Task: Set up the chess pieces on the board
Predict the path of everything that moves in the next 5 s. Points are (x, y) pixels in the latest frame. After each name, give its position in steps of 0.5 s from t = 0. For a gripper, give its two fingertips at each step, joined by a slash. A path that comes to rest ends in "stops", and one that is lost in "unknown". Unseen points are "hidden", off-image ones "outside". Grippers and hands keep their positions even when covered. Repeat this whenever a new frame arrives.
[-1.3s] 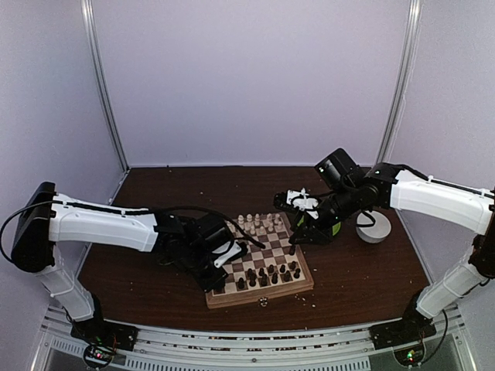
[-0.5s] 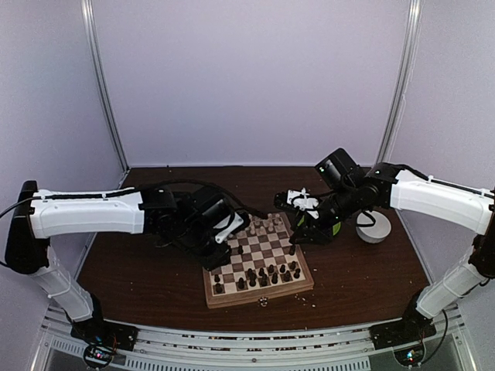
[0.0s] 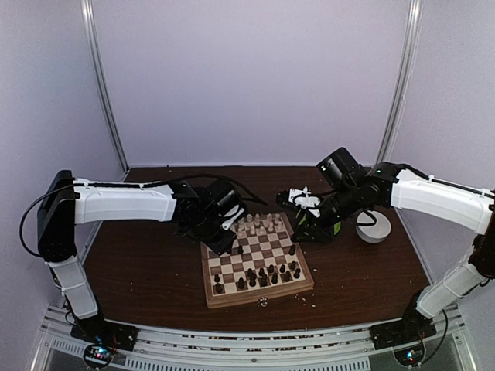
dark pawn: (229, 251) (229, 256) (229, 261) (230, 267) (230, 273) stops
dark pawn: (240, 250) (240, 250) (240, 250) (240, 250) (240, 250) (240, 250) (240, 250) (240, 250) (239, 252) (238, 262) (238, 270)
left gripper: (224, 254)/(231, 248) (225, 258)/(232, 253) (226, 263)/(232, 258) (227, 268)/(233, 263) (227, 274)/(233, 269) (225, 278)/(233, 273) (227, 273)/(235, 268) (232, 262)/(239, 256) (235, 256)/(242, 250) (234, 263)/(240, 259) (235, 270)/(242, 266)

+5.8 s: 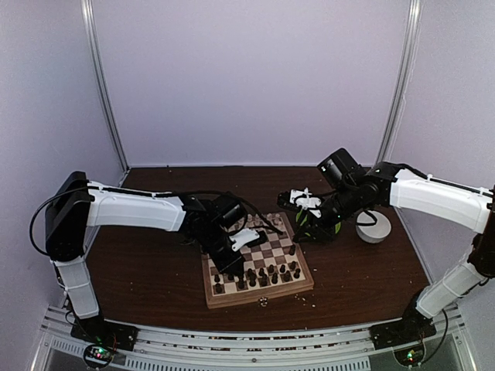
dark knight: (292, 250) (292, 250) (292, 250) (292, 250) (291, 249) (283, 245) (240, 247) (230, 288) (228, 288) (230, 286) (232, 286)
left gripper: (237, 276)/(244, 272) (235, 269)/(244, 265) (215, 167)/(217, 164) (190, 149)/(190, 147) stops
right gripper: (295, 243)/(292, 239) (298, 243)/(295, 240) (301, 239)/(298, 235) (294, 249)/(291, 243) (292, 250)/(290, 245) (283, 246)/(280, 241) (241, 249)/(239, 244) (231, 289)/(229, 284) stops

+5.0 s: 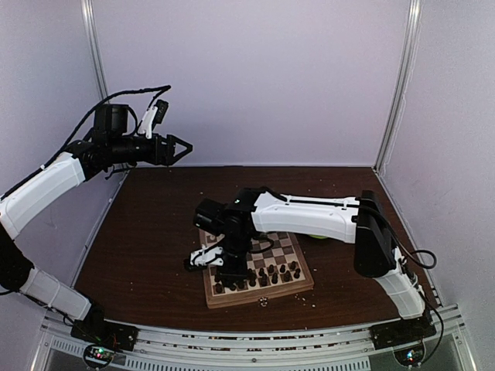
dark knight: (232, 286) (234, 284) (234, 282) (233, 281) (231, 281) (231, 282) (232, 274) (237, 258) stops
dark bishop: (241, 284) (241, 283) (242, 283) (242, 283) (242, 283) (241, 284) (243, 277) (245, 261) stops
left gripper: (193, 149)/(193, 146) (193, 149)/(193, 146) (193, 149)/(193, 146) (191, 148)/(191, 145) (191, 148)/(191, 145) (189, 147)/(189, 144) (183, 157)/(183, 154) (198, 228)/(197, 223) (221, 245)/(219, 239) (231, 252)/(230, 247) (234, 254)/(233, 250)
right gripper: (230, 288)/(227, 282) (230, 287)/(228, 281) (231, 284)/(229, 278) (238, 280)/(235, 273) (237, 285)/(235, 278) (238, 287)/(236, 280) (240, 278)/(239, 273) (244, 262)/(242, 256) stops

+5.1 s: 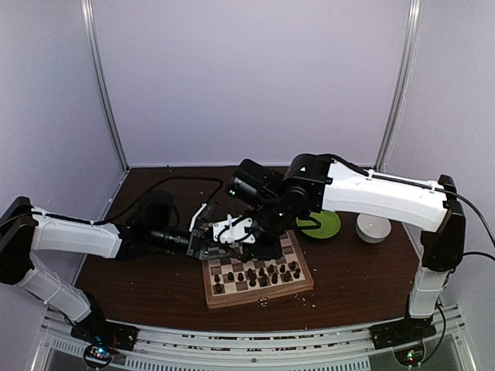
dark knight: (235, 254) hidden hidden hidden hidden hidden hidden hidden (227, 277) (229, 282) (231, 284)
dark bishop: (244, 258) (242, 271) (241, 283) stops
left gripper: (235, 254)/(234, 250) (205, 245)/(205, 241) (180, 238)/(182, 235) (176, 239)/(178, 235) (176, 239)/(178, 235) (177, 239)/(179, 236) (186, 246)/(189, 243) (207, 262)/(211, 258) (223, 277)/(230, 274) (226, 282)/(233, 279) (227, 284)/(234, 281)
right gripper: (244, 259)/(242, 254) (241, 272)/(240, 267) (239, 284)/(238, 278) (239, 287)/(237, 281) (238, 287)/(237, 281) (238, 287)/(237, 280) (271, 252)/(269, 247) (309, 224)/(306, 220) (328, 216)/(326, 212) (326, 217)/(323, 214) (324, 219)/(322, 215)

